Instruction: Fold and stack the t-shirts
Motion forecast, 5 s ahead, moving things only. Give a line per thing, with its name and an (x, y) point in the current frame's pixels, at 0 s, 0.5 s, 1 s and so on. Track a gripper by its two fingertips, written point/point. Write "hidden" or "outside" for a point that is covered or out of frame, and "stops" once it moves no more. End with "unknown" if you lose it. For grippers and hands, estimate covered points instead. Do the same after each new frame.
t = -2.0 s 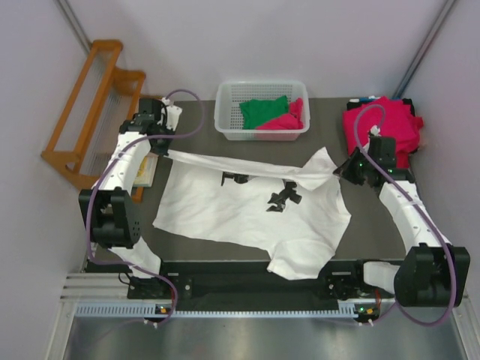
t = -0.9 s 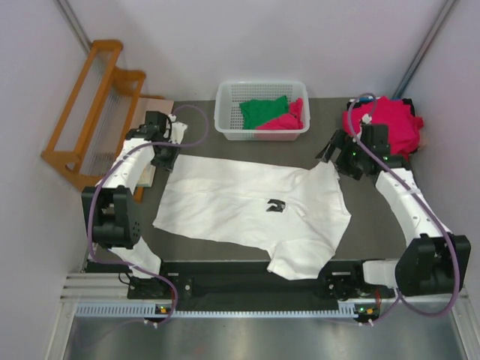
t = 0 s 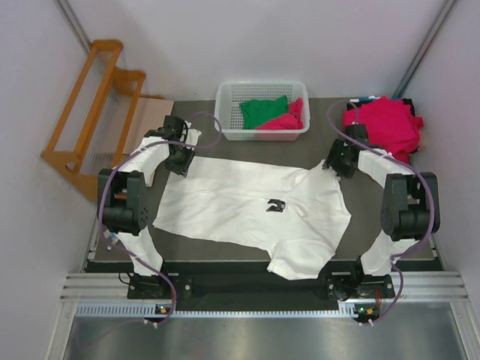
white t-shirt with black print: (259, 208) (259, 208) (259, 208) (260, 208) (261, 207) (262, 208) (267, 197) stops
robot's left gripper: (180, 174)/(185, 176) (184, 167)/(189, 169) (186, 162)/(190, 164) (185, 161)/(190, 163) (185, 161)/(190, 163) (185, 161)/(190, 163) (185, 161)/(190, 163) (184, 161)/(189, 163) (163, 149)/(174, 152) (164, 206)/(174, 214) (162, 213)/(171, 221)
robot's right gripper: (325, 168)/(337, 174) (331, 159)/(343, 165) (328, 169)/(339, 175) (331, 171)/(334, 172) (346, 176)/(346, 176) (349, 180)/(349, 180) (344, 151)/(344, 151) (337, 148)/(354, 161) (335, 136)/(358, 148) (297, 223)/(323, 228) (309, 235)/(335, 243)

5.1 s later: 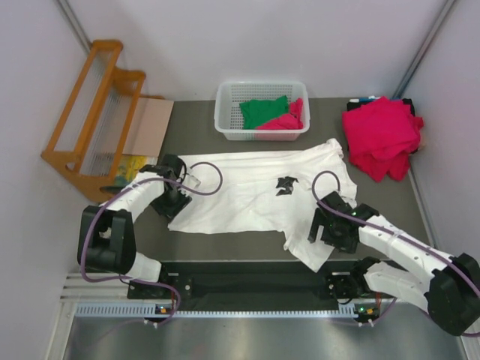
robot's left gripper: (161, 214)/(170, 222) (162, 213)/(171, 219) (171, 213)/(179, 218) (171, 222)/(179, 228) (170, 227)/(177, 232) (168, 229)/(176, 234) (168, 230)/(175, 235) (171, 232)/(171, 232) (170, 232)/(170, 232) (168, 212)/(168, 212) (168, 214)/(168, 214)
robot's right gripper: (313, 240)/(339, 248) (321, 224)/(346, 235) (324, 217)/(349, 229) (331, 213)/(356, 226) (333, 211)/(353, 221) (333, 209)/(351, 219) (334, 208)/(349, 216) (338, 218)/(342, 220) (342, 216)/(344, 217) (343, 219)/(344, 220) (338, 219)/(348, 225)

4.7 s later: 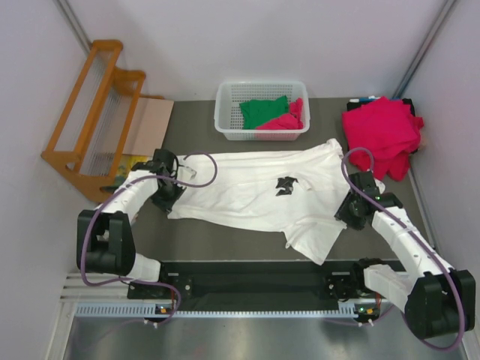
white t-shirt with black print: (268, 193) (268, 194) (268, 194) (268, 194) (268, 197) (269, 203) (268, 194) (268, 188) (268, 187) stops
robot's left gripper: (168, 212)/(168, 212) (168, 215)/(168, 215) (168, 218)/(168, 218) (167, 221)/(167, 221) (166, 219)/(166, 219) (162, 225)/(162, 225) (156, 206)/(156, 206) (163, 186)/(163, 186) (173, 179)/(173, 179) stops
robot's right gripper: (339, 218)/(348, 223) (337, 219)/(347, 224) (339, 218)/(349, 224) (344, 221)/(344, 221) (344, 220)/(344, 220) (348, 226)/(348, 226) (349, 218)/(349, 218) (353, 201)/(353, 201) (352, 189)/(352, 189) (351, 181)/(351, 181) (346, 178)/(346, 179)

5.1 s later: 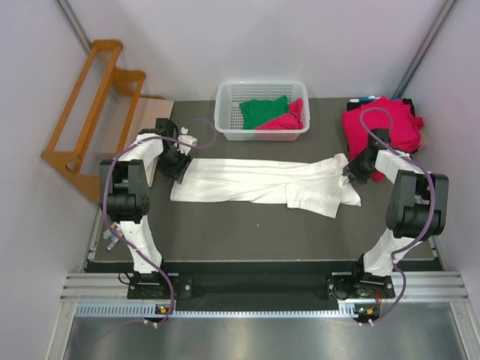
robot's left gripper: (171, 177)/(181, 183) (173, 175)/(186, 184) (197, 170)/(210, 181) (216, 177)/(228, 188) (212, 182)/(225, 193) (211, 183)/(223, 194) (209, 182)/(223, 192) (202, 161)/(218, 170) (188, 178)/(203, 186) (182, 186)/(197, 193) (182, 186)/(197, 193)
robot's right gripper: (345, 175)/(351, 181) (350, 157)/(365, 169) (341, 175)/(351, 185) (338, 173)/(342, 176) (339, 156)/(342, 159) (339, 157)/(345, 163) (329, 136)/(340, 142) (317, 167)/(327, 172) (275, 181)/(285, 183) (275, 184)/(285, 186) (283, 186)/(290, 186)

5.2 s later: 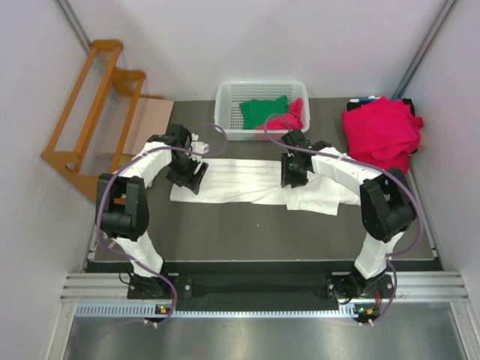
robot's right gripper: (283, 186)/(291, 186) (281, 188)/(289, 188) (283, 194)/(288, 194) (280, 188)/(285, 187) (281, 187)/(286, 187) (280, 182)/(285, 182) (280, 183)/(286, 183) (282, 185)/(284, 185) (285, 183)/(285, 183) (280, 178)/(295, 176) (285, 180)/(294, 177)

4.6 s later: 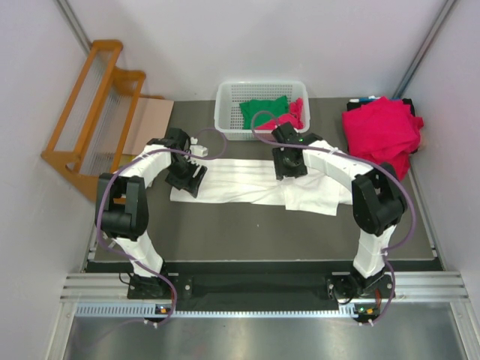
robot's right gripper: (282, 178)/(294, 176) (283, 181)/(292, 178) (278, 188)/(284, 184) (278, 189)/(284, 186) (279, 186)/(281, 185) (282, 181)/(282, 181) (276, 167)/(283, 164) (281, 181)/(288, 178) (280, 186)/(287, 183) (278, 184)/(286, 180) (279, 188)/(288, 184)

